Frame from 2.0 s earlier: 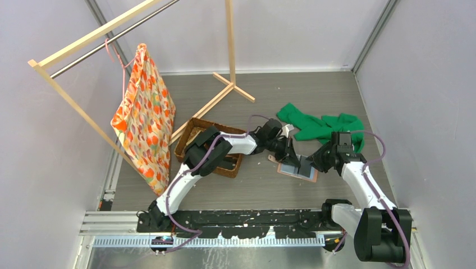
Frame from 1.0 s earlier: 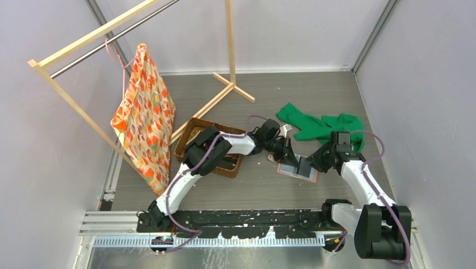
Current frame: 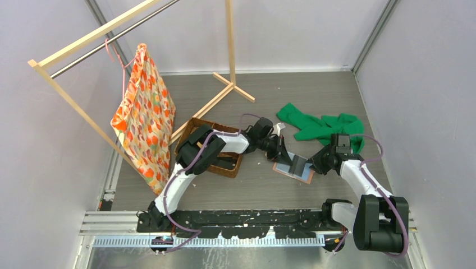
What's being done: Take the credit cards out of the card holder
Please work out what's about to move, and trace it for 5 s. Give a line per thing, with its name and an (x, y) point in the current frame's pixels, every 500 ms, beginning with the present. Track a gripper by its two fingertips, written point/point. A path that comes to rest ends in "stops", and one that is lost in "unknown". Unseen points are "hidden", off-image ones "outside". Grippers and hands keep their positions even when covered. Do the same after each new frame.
black credit card: (297, 166) (297, 165) (296, 165) (296, 165) (297, 165) (298, 166) (298, 166) (298, 166) (295, 164) (288, 159) (276, 145)
robot's left gripper: (292, 163)/(292, 163) (291, 161)/(291, 161) (287, 163)/(288, 163) (288, 162)/(291, 161) (292, 164)/(295, 162) (292, 165)/(295, 164) (292, 165)/(296, 164) (294, 166)/(294, 166) (290, 163)/(290, 163) (283, 160)/(284, 160) (274, 146)/(275, 146)

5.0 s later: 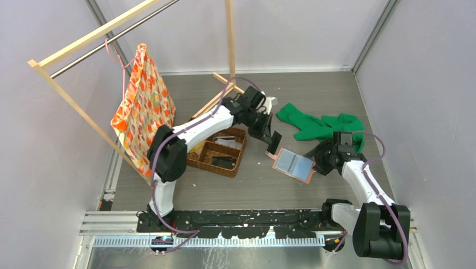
black credit card: (274, 143) hidden hidden hidden hidden hidden hidden hidden (222, 161) stops
robot's left gripper: (270, 142)/(271, 142) (226, 136)/(226, 136) (209, 142)/(209, 142) (211, 148)/(211, 148) (213, 156)/(213, 156) (215, 157)/(215, 157) (214, 155)/(214, 161) (214, 145)/(215, 152) (238, 128)/(244, 134) (273, 153)/(281, 156) (280, 157)/(289, 160)

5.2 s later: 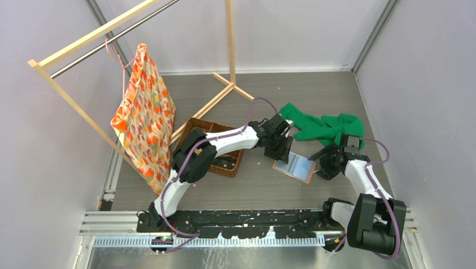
robot's left gripper: (279, 160)/(288, 162) (282, 161)/(290, 163) (290, 161)/(298, 162) (303, 169)/(310, 170) (299, 168)/(306, 168) (285, 156)/(291, 155) (282, 161)/(290, 160) (282, 161)/(290, 162) (279, 160)/(287, 163) (280, 163)/(288, 165) (290, 163)/(298, 165)
robot's right gripper: (310, 159)/(317, 172) (309, 158)/(316, 171) (309, 158)/(316, 170) (312, 159)/(319, 172) (323, 153)/(329, 167) (318, 150)/(324, 163) (315, 155)/(321, 169) (314, 159)/(320, 172) stops

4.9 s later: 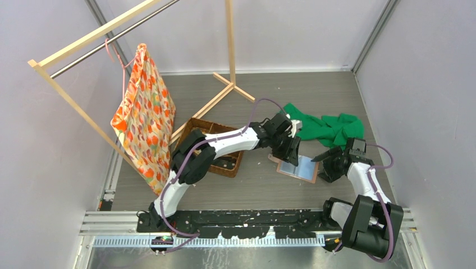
robot's left gripper: (290, 162)/(297, 165) (284, 161)/(293, 163) (282, 163)/(291, 166) (286, 165)/(294, 167) (292, 164)/(300, 166) (301, 164)/(309, 165) (305, 167)/(312, 168) (283, 158)/(290, 157) (289, 161)/(296, 159) (292, 161)/(298, 160) (292, 164)/(299, 162)
robot's right gripper: (313, 161)/(319, 174) (313, 160)/(319, 173) (313, 160)/(319, 173) (313, 160)/(319, 173) (312, 160)/(318, 172) (313, 160)/(318, 173) (323, 151)/(329, 165) (314, 151)/(318, 159) (312, 159)/(314, 163) (309, 161)/(312, 166) (308, 161)/(311, 166)

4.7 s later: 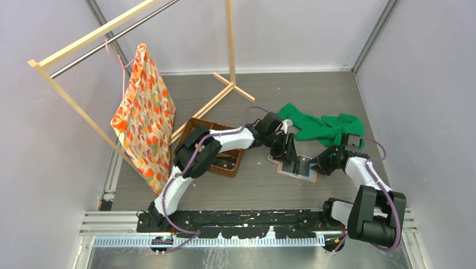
black credit card: (303, 166) (303, 166) (302, 166) (301, 165) (300, 165) (294, 163) (272, 155) (242, 144) (220, 142) (219, 153) (223, 158)
robot's left gripper: (292, 163)/(299, 162) (292, 163)/(299, 162) (293, 164)/(299, 162) (296, 165)/(300, 164) (298, 165)/(298, 165) (291, 163)/(291, 163) (276, 153)/(276, 153) (237, 140)/(238, 140) (216, 141)/(217, 140) (214, 149)/(214, 149) (220, 153)/(224, 148)

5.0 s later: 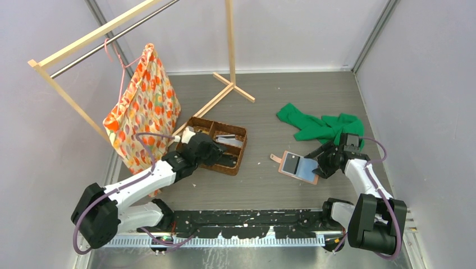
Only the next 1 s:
robot's left gripper: (221, 154)/(225, 148) (230, 140)/(236, 135) (245, 126)/(253, 127)
robot's right gripper: (306, 157)/(313, 170) (306, 155)/(315, 169) (328, 120)/(343, 137)

